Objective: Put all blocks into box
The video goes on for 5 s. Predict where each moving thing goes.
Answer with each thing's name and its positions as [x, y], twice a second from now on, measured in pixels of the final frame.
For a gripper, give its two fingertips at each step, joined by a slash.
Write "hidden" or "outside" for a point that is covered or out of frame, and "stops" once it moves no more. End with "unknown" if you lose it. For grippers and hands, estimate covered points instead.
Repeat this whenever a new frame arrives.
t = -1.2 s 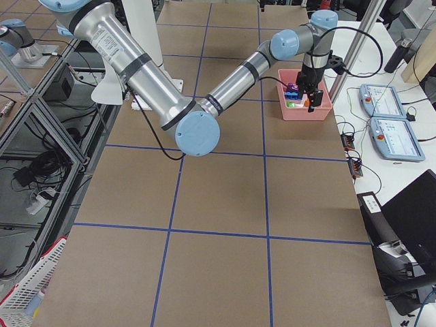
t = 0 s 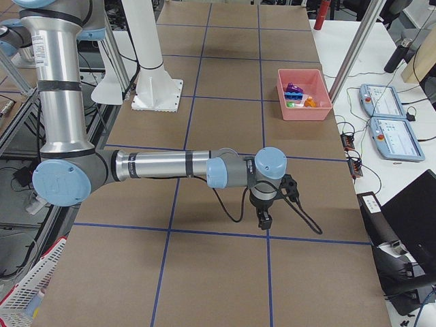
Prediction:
robot's left gripper: outside/[251, 6] outside/[245, 1] outside stops
robot's right gripper: [253, 204]/[259, 227] [244, 197]/[247, 220] [241, 195]/[244, 219] [236, 204]/[237, 229] [236, 210]/[238, 234] [237, 203]/[239, 228] stops

